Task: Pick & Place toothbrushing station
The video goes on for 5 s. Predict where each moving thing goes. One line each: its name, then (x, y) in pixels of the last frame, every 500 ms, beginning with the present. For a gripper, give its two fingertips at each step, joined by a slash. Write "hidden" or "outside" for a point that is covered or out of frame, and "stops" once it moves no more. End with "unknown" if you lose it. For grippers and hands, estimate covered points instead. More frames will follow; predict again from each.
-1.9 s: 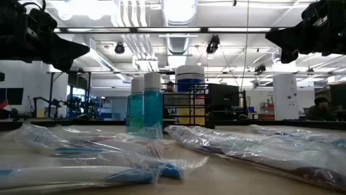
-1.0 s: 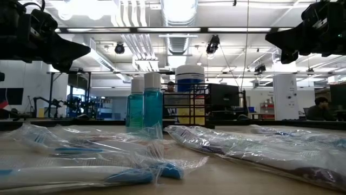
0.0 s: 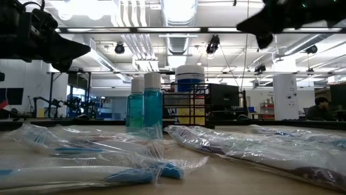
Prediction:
blue mouthwash bottle: (153, 105) (153, 105) (153, 105) (153, 105) (153, 105) (153, 105) (153, 105) (153, 105) (153, 105) (159, 74) (166, 43)
robot's right gripper: (234, 27)/(234, 27) (192, 8)/(193, 16) (169, 31)/(177, 41) (149, 29)/(165, 45) (148, 37)/(167, 52) (139, 51)/(160, 64) (138, 57)/(159, 70) (141, 72)/(161, 83) (141, 77)/(161, 87) (146, 85)/(156, 89) (143, 56)/(151, 61)

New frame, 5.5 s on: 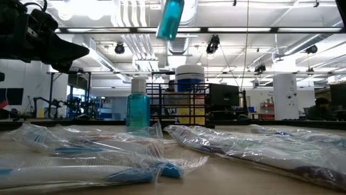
blue mouthwash bottle: (172, 12) (194, 7) (215, 3) (232, 3) (243, 10) (248, 17) (224, 19) (200, 21) (185, 37) (177, 62) (178, 73)
robot's right gripper: outside outside outside outside (265, 10)/(262, 15) outside/(258, 1) (237, 6)/(236, 8) (200, 5)/(198, 8) (185, 31)/(182, 34) (178, 51)/(176, 53) (179, 63)/(176, 65)

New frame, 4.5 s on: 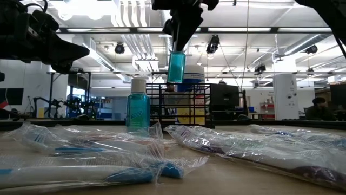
blue mouthwash bottle: (177, 62) (178, 73) (179, 84) (180, 95) (181, 101) (181, 107) (179, 106) (176, 106) stops
robot's right gripper: (178, 51)/(176, 53) (179, 63)/(176, 65) (182, 75)/(180, 77) (179, 82)/(176, 83) (181, 91)/(179, 92) (179, 94)/(177, 95) (177, 90)/(173, 91) (172, 69)/(168, 72) (195, 63)/(190, 67) (201, 89)/(196, 91) (196, 94)/(195, 94)

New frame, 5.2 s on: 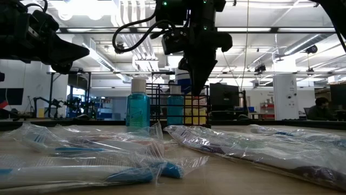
robot's right gripper: (195, 94)/(194, 94) (194, 92)/(193, 92) (193, 92)/(193, 92) (192, 91)/(192, 92) (189, 90)/(189, 90) (190, 95)/(190, 95) (191, 94)/(190, 95) (191, 93)/(190, 95) (190, 88)/(189, 92) (193, 92)/(192, 95) (193, 81)/(192, 85)

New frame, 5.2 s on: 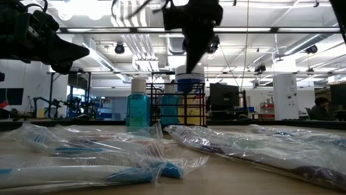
robot's left gripper: (86, 54)/(85, 53) (86, 55)/(85, 54) (86, 55)/(85, 54) (86, 55)/(86, 54) (86, 56)/(86, 54) (86, 56)/(85, 54) (86, 55)/(85, 54) (87, 55)/(86, 54) (89, 36)/(88, 35) (115, 7)/(115, 6) (129, 40)/(123, 33)
robot's right gripper: (188, 67)/(187, 71) (180, 13)/(181, 17) (195, 65)/(195, 65) (196, 119)/(196, 119) (200, 127)/(200, 127) (199, 127)/(200, 127) (198, 119)/(198, 119) outside/(211, 0) outside (236, 23)/(236, 23) (236, 36)/(236, 36)

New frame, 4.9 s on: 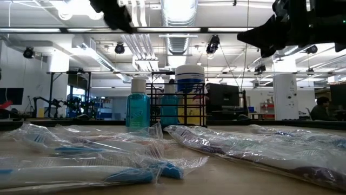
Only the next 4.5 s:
blue mouthwash bottle: (138, 107) (138, 107) (138, 107) (138, 107) (138, 107) (138, 107) (140, 50) (114, 35) (81, 35) (77, 33)
robot's left gripper: (133, 30)/(128, 23) (150, 46)/(140, 38) (145, 70)/(135, 63) (147, 80)/(136, 72) (147, 86)/(137, 80) (145, 84)/(140, 81) (145, 30)/(139, 26) outside (70, 28)/(66, 23) (65, 29)/(62, 22)

